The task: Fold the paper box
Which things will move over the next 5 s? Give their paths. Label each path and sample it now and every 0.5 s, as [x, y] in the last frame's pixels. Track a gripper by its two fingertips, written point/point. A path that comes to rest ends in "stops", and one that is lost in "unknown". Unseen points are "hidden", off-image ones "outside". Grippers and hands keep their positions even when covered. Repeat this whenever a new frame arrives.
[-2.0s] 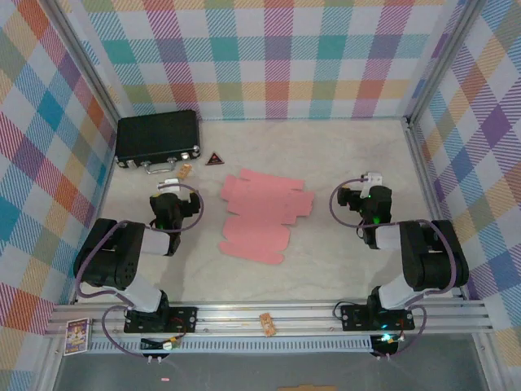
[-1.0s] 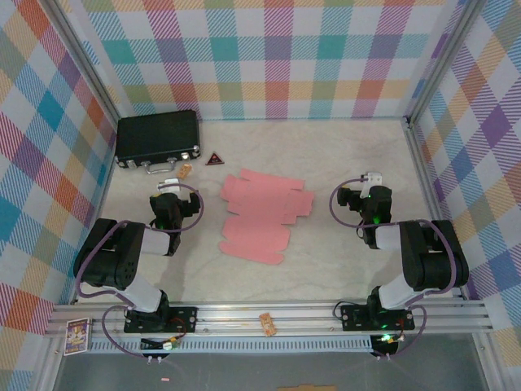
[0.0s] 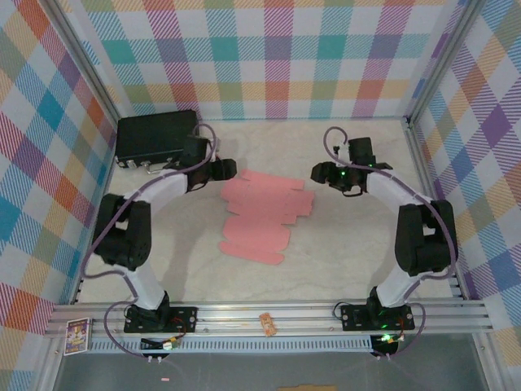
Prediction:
robot's left gripper: [215, 169]/[232, 168] [235, 170]/[248, 168] [240, 170]/[251, 169] [244, 172]/[251, 171] [257, 171]/[263, 170] [259, 173]/[266, 172] [239, 159]/[250, 159] [222, 202]/[236, 202] [228, 206]/[242, 204] [233, 205]/[243, 203] [238, 204]/[245, 202]
robot's right gripper: [313, 176]/[326, 181] [302, 178]/[312, 183] [298, 181]/[307, 185] [293, 181]/[299, 184] [286, 178]/[293, 181] [286, 177]/[293, 181] [303, 175]/[313, 178] [304, 220]/[314, 224] [294, 217]/[304, 222] [290, 215]/[298, 219] [285, 210]/[291, 213]

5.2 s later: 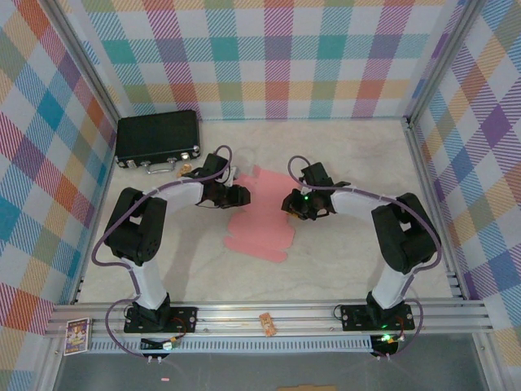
pink paper box: [266, 212] [265, 210] [265, 210] [265, 210] [265, 210] [267, 207] [269, 205] stops
robot's left gripper: [240, 203]/[249, 201] [247, 199]/[257, 199] [245, 198]/[255, 197] [242, 195]/[248, 195] [253, 212]/[253, 212] [253, 220]/[254, 220] [258, 214]/[258, 214] stops
robot's right gripper: [283, 210]/[289, 213] [281, 210]/[286, 213] [282, 206]/[290, 209] [298, 166]/[309, 167] [292, 164]/[302, 164] [288, 172]/[297, 172] [288, 176]/[296, 176] [288, 170]/[293, 169] [282, 169]/[286, 167] [278, 165]/[283, 161] [278, 166]/[283, 162]

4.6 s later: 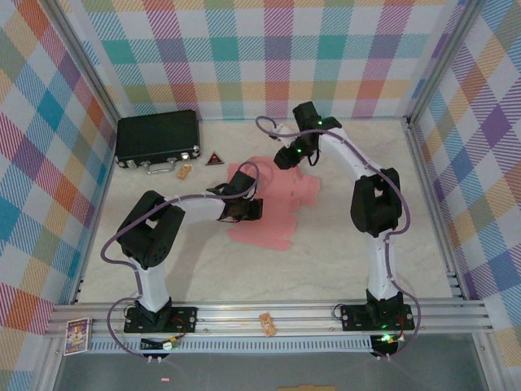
pink paper box: [269, 200] [269, 201] [269, 202] [269, 203] [269, 205] [265, 206] [264, 207] stops
robot's left gripper: [259, 213]/[259, 213] [259, 213]/[259, 213] [259, 213]/[259, 213] [259, 213]/[259, 213] [258, 213]/[258, 213] [255, 213]/[256, 213] [253, 214]/[253, 215] [249, 219]/[250, 219] stops
robot's right gripper: [278, 164]/[283, 159] [279, 166]/[283, 161] [282, 164]/[282, 164] [283, 171]/[283, 170] [280, 176]/[280, 175] [274, 184]/[274, 184] [279, 179]/[279, 178] [282, 178]/[286, 175] [286, 179]/[292, 174] [283, 180]/[289, 176] [286, 181]/[286, 180]

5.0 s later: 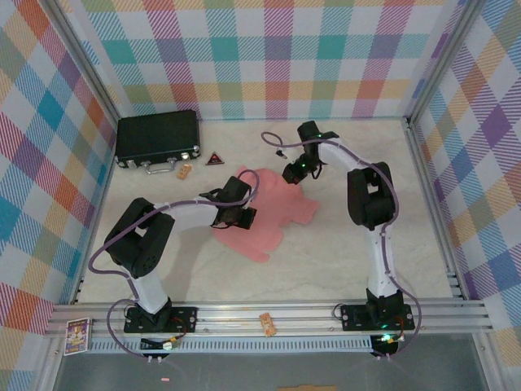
pink paper box: [264, 211] [263, 205] [267, 195] [269, 187] [267, 189] [266, 190] [264, 192] [264, 194] stops
robot's left gripper: [249, 219]/[249, 219] [257, 207]/[257, 207] [257, 202]/[257, 202] [210, 186]/[212, 185] [204, 177]/[207, 175] [198, 169]/[200, 168] [201, 158]/[202, 157] [222, 166]/[224, 165] [230, 172]/[233, 171] [234, 182]/[239, 182] [238, 183]/[243, 185]
robot's right gripper: [286, 181]/[286, 180] [281, 172]/[282, 172] [282, 168]/[282, 168] [282, 157]/[282, 156] [270, 164]/[271, 163] [267, 167]/[267, 166] [265, 168]/[265, 168] stops

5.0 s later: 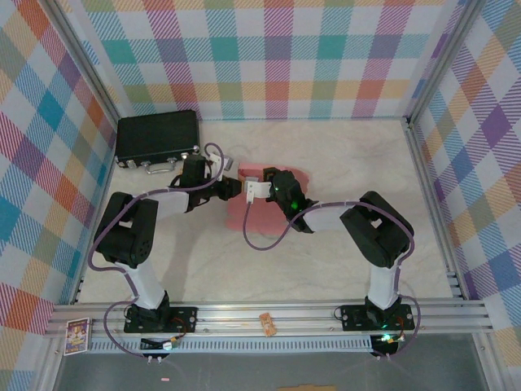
pink paper box: [264, 196] [263, 195] [262, 194] [261, 193] [262, 194] [260, 197] [259, 200] [258, 203] [256, 204] stops
robot's right gripper: [265, 171]/[265, 170] [264, 171]/[264, 171] [264, 173]/[264, 172] [263, 174]/[263, 173] [263, 176]/[263, 175] [262, 185]/[264, 177] [261, 186]/[266, 172] [287, 166]/[300, 155] [309, 187]/[321, 182] [296, 194]/[306, 189] [288, 198]/[297, 193]

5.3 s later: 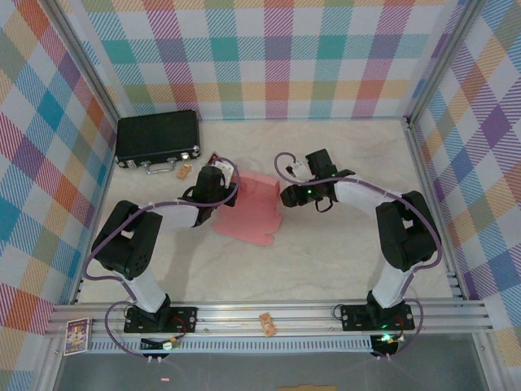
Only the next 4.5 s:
robot's left gripper: [233, 185]/[234, 185] [233, 185]/[234, 185] [233, 185]/[234, 185] [234, 188]/[234, 188] [236, 190]/[237, 190] [236, 194]/[241, 195] [237, 197]/[242, 198] [239, 190]/[244, 192] stops
robot's right gripper: [282, 200]/[291, 196] [273, 198]/[282, 195] [271, 200]/[280, 196] [273, 193]/[283, 189] [276, 191]/[283, 188] stops

